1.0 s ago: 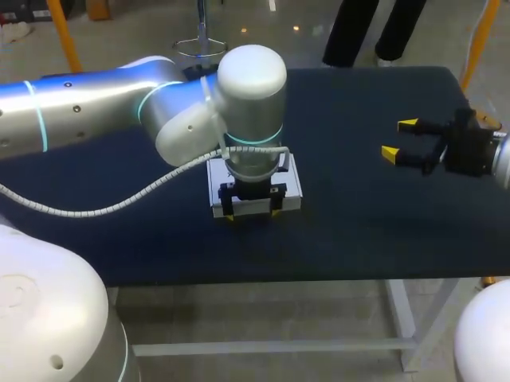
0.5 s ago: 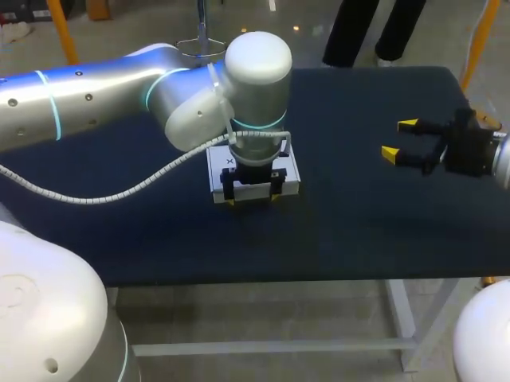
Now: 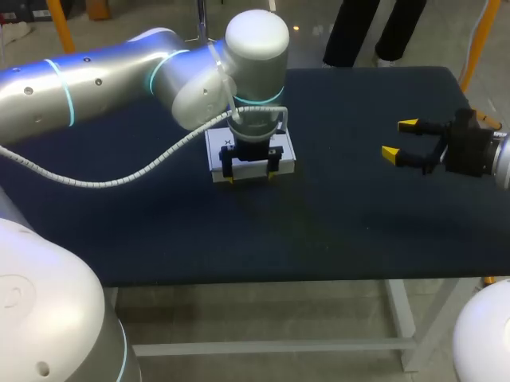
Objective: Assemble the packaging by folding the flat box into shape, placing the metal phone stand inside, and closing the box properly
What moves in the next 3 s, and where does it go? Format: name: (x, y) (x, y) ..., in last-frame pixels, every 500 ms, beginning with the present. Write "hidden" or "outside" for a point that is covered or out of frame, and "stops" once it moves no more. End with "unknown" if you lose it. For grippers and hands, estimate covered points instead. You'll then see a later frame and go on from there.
white cardboard box: (250, 154) (245, 132) (239, 113) (238, 105) (237, 98) stops
robot's left gripper: (249, 174) (243, 152) (233, 130) (230, 117) (236, 115) (226, 123) (207, 139)

